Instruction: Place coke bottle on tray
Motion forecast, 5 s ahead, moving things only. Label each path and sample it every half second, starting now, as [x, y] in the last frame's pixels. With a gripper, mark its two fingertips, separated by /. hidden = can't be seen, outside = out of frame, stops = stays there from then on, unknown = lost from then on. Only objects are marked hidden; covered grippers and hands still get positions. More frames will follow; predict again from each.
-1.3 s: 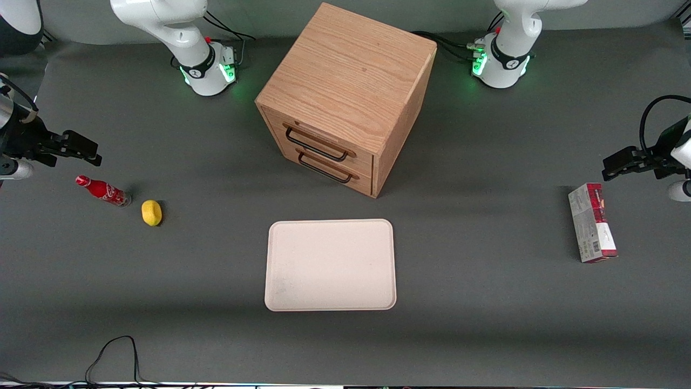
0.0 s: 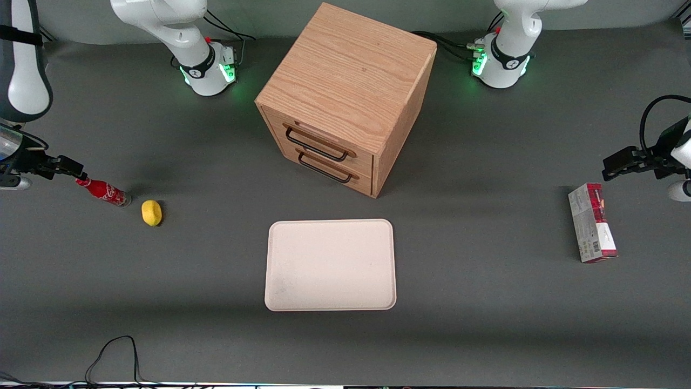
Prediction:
red coke bottle: [105, 191] [105, 191] [105, 191] [106, 192] [104, 197] [73, 192] [99, 200] [173, 229] [247, 258] [269, 271] [270, 280]
gripper: [54, 177]/[85, 178] [71, 181]/[100, 182] [68, 182]/[97, 183] [83, 184]/[93, 185] [84, 189]/[94, 189] [44, 185]/[56, 186] [46, 179]/[61, 181] [151, 217]/[165, 218] [237, 250]/[250, 251] [258, 273]/[270, 274] [258, 278]/[270, 278]

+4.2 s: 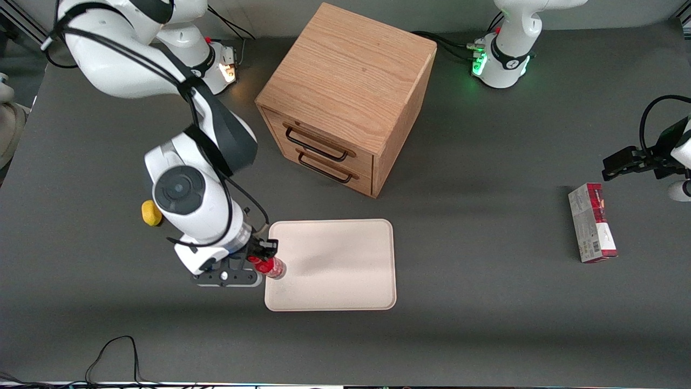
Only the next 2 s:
red coke bottle: [269, 266] [270, 275] [271, 283] stops
gripper: [253, 259]/[266, 259] [257, 275]/[269, 275] [254, 279]/[274, 279] [241, 280]/[276, 280] [162, 253]/[200, 255]

